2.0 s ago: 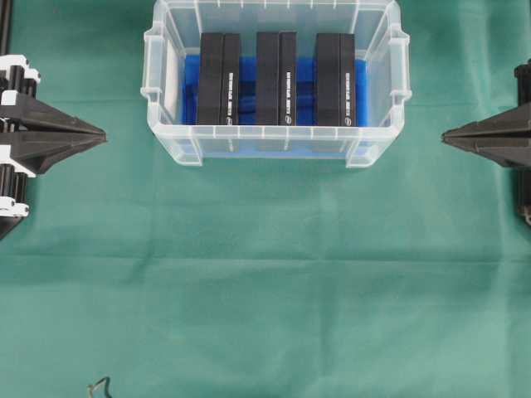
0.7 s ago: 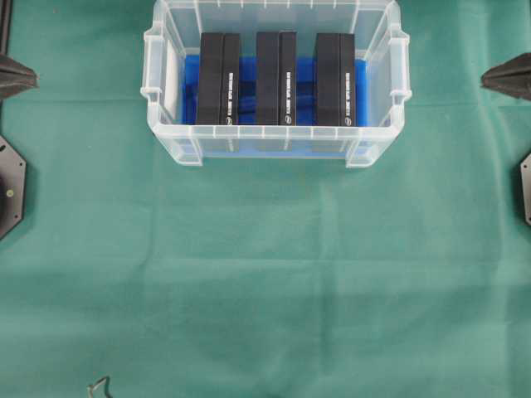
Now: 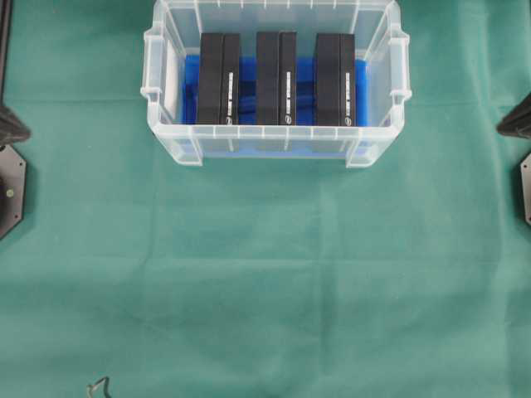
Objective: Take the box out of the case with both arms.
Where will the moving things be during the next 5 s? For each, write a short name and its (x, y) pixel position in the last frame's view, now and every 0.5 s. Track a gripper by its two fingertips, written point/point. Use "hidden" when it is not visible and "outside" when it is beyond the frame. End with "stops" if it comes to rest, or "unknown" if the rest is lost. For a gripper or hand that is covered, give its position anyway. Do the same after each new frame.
robot's left gripper: (24, 130)/(24, 137) (12, 148)/(12, 154) (11, 148)/(13, 153) outside outside outside/(1, 48) outside/(16, 47) outside/(39, 51) outside/(31, 57) outside/(66, 52) (73, 40)/(141, 45)
robot's right gripper: (512, 139)/(512, 137) outside outside outside outside (519, 31)/(521, 31) (508, 27)/(518, 26) (484, 27)/outside (483, 28)/outside (458, 26)/(527, 30) (373, 22)/(441, 20)

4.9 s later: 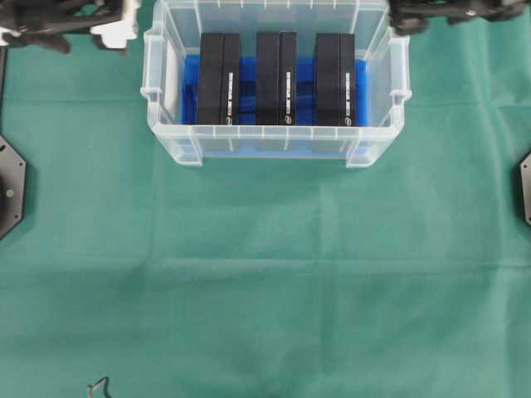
robot's left gripper: (59, 43)/(127, 47) (135, 22)/(201, 33) (167, 20)/(233, 33) (179, 24)/(244, 39) (182, 27)/(247, 41) (182, 26)/(247, 41) (182, 25)/(247, 40) (182, 26)/(247, 41) (179, 26)/(244, 42) (173, 28)/(238, 43) (175, 28)/(239, 44)
robot's right gripper: (389, 24)/(458, 23) (334, 26)/(402, 22) (316, 33)/(383, 29) (312, 34)/(379, 30) (306, 35)/(373, 31) (306, 35)/(373, 30) (305, 35)/(372, 31) (306, 35)/(373, 31) (306, 36)/(373, 32) (313, 41)/(380, 37) (310, 46)/(376, 41)

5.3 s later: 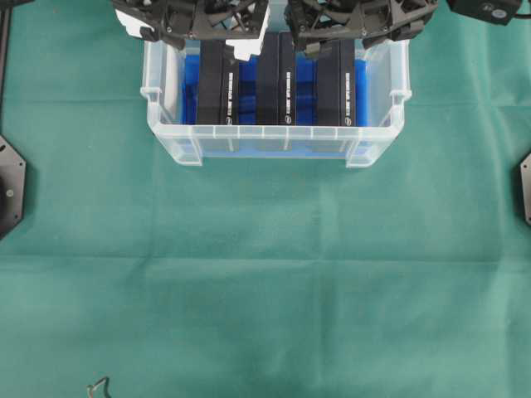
black box: (219, 87) (219, 87) (220, 87) (223, 87) (221, 87) (216, 86) (207, 80) (203, 58) (200, 36) (197, 22) (194, 20)
black box: (334, 87) (334, 87) (332, 87) (328, 87) (329, 87) (333, 84) (335, 75) (338, 49) (341, 23) (343, 6) (346, 3)
robot's left gripper: (177, 41)/(239, 56) (184, 61)/(242, 72) (189, 73)/(244, 82) (187, 80)/(241, 88) (187, 85)/(229, 92) (186, 85)/(227, 92) (178, 77)/(221, 84) (193, 41)/(240, 47) outside/(233, 3) outside outside
robot's right gripper: (308, 53)/(373, 47) (311, 71)/(372, 67) (307, 83)/(365, 79) (307, 88)/(364, 84) (313, 89)/(365, 85) (321, 83)/(360, 82) (312, 68)/(352, 69) (313, 24)/(358, 25) outside outside outside

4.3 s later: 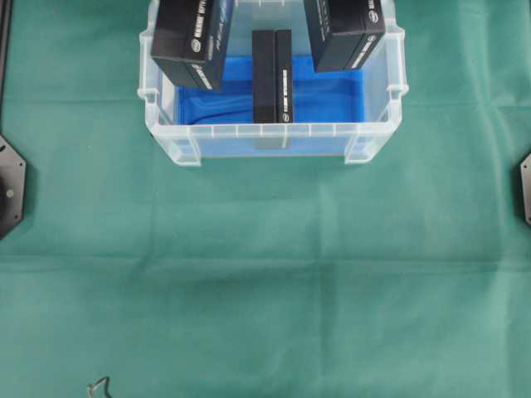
black box: (197, 23) (195, 21) (193, 18) (192, 18) (192, 19) (189, 51) (183, 146) (173, 212) (168, 231) (167, 226) (167, 226)
black box: (343, 7) (345, 4) (347, 1) (348, 1) (348, 3) (350, 36) (357, 138) (368, 200) (373, 220) stops
robot's left gripper: outside outside outside outside outside (155, 1)/(214, 15) (148, 114)/(208, 131) (127, 215)/(189, 236) (130, 208)/(191, 228) (127, 203)/(189, 223) (127, 203)/(189, 223)
robot's right gripper: outside outside outside outside outside (321, 2)/(378, 1) (325, 120)/(384, 113) (345, 216)/(406, 208) (347, 215)/(408, 206) (346, 210)/(408, 202) (346, 210)/(408, 202)

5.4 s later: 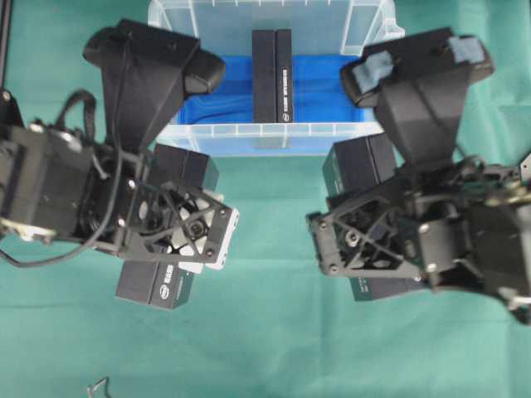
black box: (168, 227) (171, 246) (183, 260) (188, 264) stops
black box: (373, 217) (343, 250) (340, 257) (337, 258) (339, 260) stops
robot's left gripper: (130, 207)/(189, 225) (137, 236)/(187, 246) (152, 251)/(196, 261) (159, 255)/(202, 265) (149, 259)/(209, 272) (150, 257)/(210, 270) (121, 232)/(187, 245) (99, 201)/(172, 217) (94, 198)/(167, 213) (34, 185)/(106, 200) outside/(55, 187)
robot's right gripper: (348, 213)/(408, 204) (322, 248)/(370, 242) (324, 255)/(366, 251) (319, 257)/(360, 252) (313, 256)/(373, 249) (314, 256)/(373, 250) (323, 232)/(389, 223) (330, 208)/(403, 196) (333, 206)/(404, 193) (394, 187)/(465, 176) (463, 170)/outside

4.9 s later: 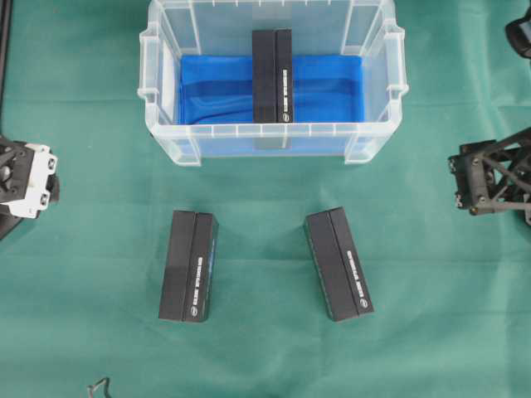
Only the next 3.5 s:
robot's left gripper: outside/(56, 186) outside/(61, 189) outside/(59, 135) outside/(53, 75) outside/(57, 71) stops
robot's right gripper: (462, 170)/outside (462, 171)/outside (457, 108)/(527, 100) (457, 40)/(524, 35) stops

